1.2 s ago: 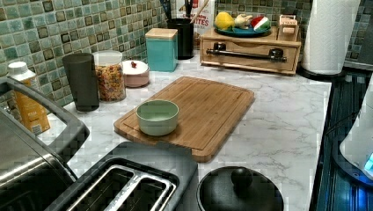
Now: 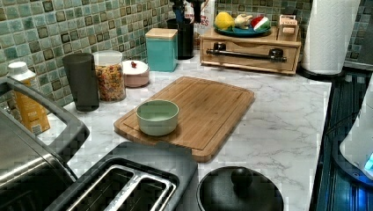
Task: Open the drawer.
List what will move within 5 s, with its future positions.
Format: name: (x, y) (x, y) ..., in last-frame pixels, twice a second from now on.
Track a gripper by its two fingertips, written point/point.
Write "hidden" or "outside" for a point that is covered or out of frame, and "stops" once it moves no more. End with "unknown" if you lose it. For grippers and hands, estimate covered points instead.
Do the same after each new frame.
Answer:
black robot gripper: (181, 24)/(196, 19) (201, 33)/(210, 25) (228, 33)/(237, 24) (239, 41)/(247, 30) (235, 54)/(241, 42) (234, 60)/(239, 47) (236, 61)/(242, 48) (235, 65)/(241, 52) (237, 71)/(243, 58) (238, 75)/(244, 61) (233, 78)/(241, 64)

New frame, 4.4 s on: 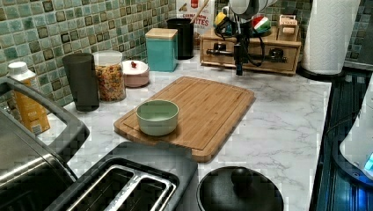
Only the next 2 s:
wooden drawer with black handle: (250, 50) (249, 52) (248, 55) (244, 62) (242, 66)
black robot gripper: (239, 75)/(245, 61) (234, 78)/(241, 64) (230, 81)/(238, 66) (222, 91)/(232, 76) (217, 96)/(228, 80)

